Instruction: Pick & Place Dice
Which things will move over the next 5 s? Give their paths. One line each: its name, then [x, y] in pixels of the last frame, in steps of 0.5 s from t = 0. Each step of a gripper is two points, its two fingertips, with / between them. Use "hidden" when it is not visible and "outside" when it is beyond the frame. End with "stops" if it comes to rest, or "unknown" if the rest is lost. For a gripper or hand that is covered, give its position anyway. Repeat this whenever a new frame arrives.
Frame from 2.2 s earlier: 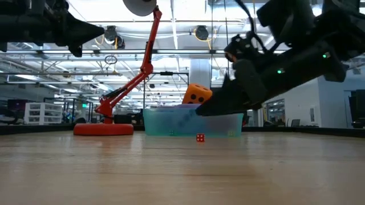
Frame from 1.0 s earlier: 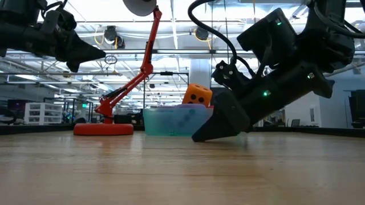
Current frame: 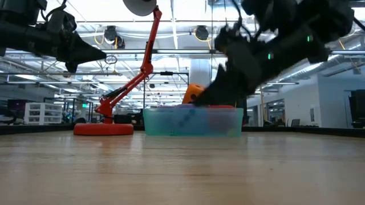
robot's left gripper: [106, 56]/[106, 55] [106, 56]/[106, 55] [106, 57]/[106, 56] [106, 55]/[106, 53] [107, 53]/[106, 52] [107, 51]/[107, 50] [107, 51]/[107, 50] [123, 56]/[123, 56] [165, 54]/[165, 54] [199, 59]/[199, 59] [212, 74]/[212, 74]
robot's right gripper: [190, 104]/[192, 105] [207, 74]/[208, 74] [214, 101]/[215, 101] [212, 96]/[217, 98] [217, 101]/[219, 96] [211, 94]/[214, 92] [211, 95]/[213, 95] [207, 91]/[210, 89] [204, 85]/[206, 86] [202, 82]/[204, 84] [201, 79]/[203, 83]

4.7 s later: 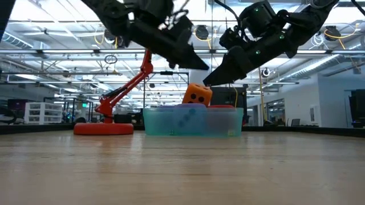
robot's left gripper: [207, 67]/[207, 67] [209, 80]/[209, 80] [190, 41]/[190, 41] [113, 10]/[113, 10] [74, 4]/[74, 4] outside outside outside outside [37, 153]/[36, 153] outside
robot's right gripper: [202, 82]/[204, 84] [200, 76]/[202, 80] [203, 74]/[206, 78] [240, 72]/[240, 72] [243, 77]/[243, 77] [243, 70]/[243, 70] [242, 64]/[242, 64] [242, 61]/[242, 61] [242, 63]/[242, 63] [243, 68]/[243, 68] [244, 73]/[244, 73]

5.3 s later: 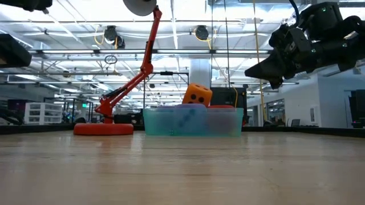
small translucent yellow die: hidden hidden hidden [1, 149] [1, 149] [1, 149] [74, 141] [88, 138] stops
robot's left gripper: outside outside outside [65, 137]/[65, 137] outside outside [57, 145]/[57, 145] [86, 106]/[85, 106] [95, 110]/[89, 109] [89, 133]/[72, 133] [87, 141]/[76, 143]
robot's right gripper: [244, 72]/[244, 72] [243, 70]/[243, 71] [244, 72]/[244, 72] [244, 74]/[244, 74] [245, 75]/[245, 75] [245, 75]/[245, 75] [245, 76]/[245, 76] [245, 76]/[245, 76] [245, 76]/[245, 76] [246, 80]/[246, 80] [246, 80]/[246, 80]

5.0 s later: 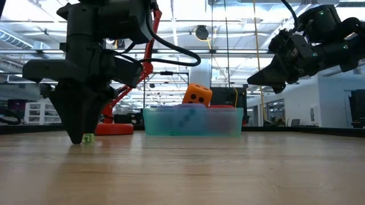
small translucent yellow die: [88, 138] [89, 138] [90, 138] [90, 138] [90, 138] [90, 138] [101, 130] [118, 117] hidden hidden hidden
robot's left gripper: [87, 141]/[76, 143] [99, 140]/[90, 141] [93, 140]/[89, 141] [86, 140]/[72, 141] [88, 140]/[76, 142] [84, 140]/[76, 142] [92, 141]/[88, 141] [118, 121]/[117, 121] [163, 71]/[163, 70] [179, 77]/[179, 77] [164, 93]/[164, 98]
robot's right gripper: [246, 80]/[246, 80] [247, 82]/[247, 82] [247, 82]/[247, 82] [247, 82]/[247, 82] [247, 82]/[247, 82] [247, 82]/[247, 82] [247, 82]/[247, 82] [247, 83]/[247, 83] [246, 80]/[246, 80] [243, 69]/[243, 70] [245, 76]/[245, 77]

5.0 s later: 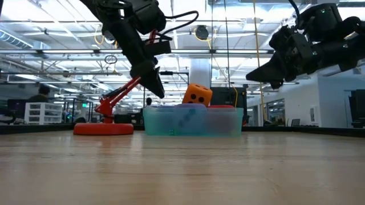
robot's left gripper: [164, 93]/[164, 98] [175, 85]/[176, 88] [175, 86]/[176, 89] [178, 84]/[178, 85] [179, 85]/[179, 85] [148, 44]/[145, 34] outside [107, 6]/[107, 6] [105, 31]/[105, 31] [90, 21]/[90, 21] [92, 52]/[92, 52]
robot's right gripper: [245, 76]/[245, 77] [236, 65]/[236, 65] [194, 70]/[194, 70] [173, 72]/[173, 72] [178, 90]/[178, 90] [206, 50]/[206, 50] [256, 50]/[256, 50] [268, 53]/[268, 53] [269, 51]/[269, 51] [276, 42]/[276, 42] [275, 62]/[275, 62]

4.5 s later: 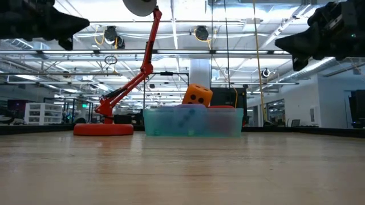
robot's left gripper: [90, 21]/[90, 21] [92, 52]/[92, 52] [93, 56]/[93, 56] [96, 59]/[95, 59] stops
robot's right gripper: [276, 42]/[276, 42] [275, 62]/[275, 62] [275, 65]/[275, 65] [275, 62]/[275, 62] [275, 69]/[275, 69] stops

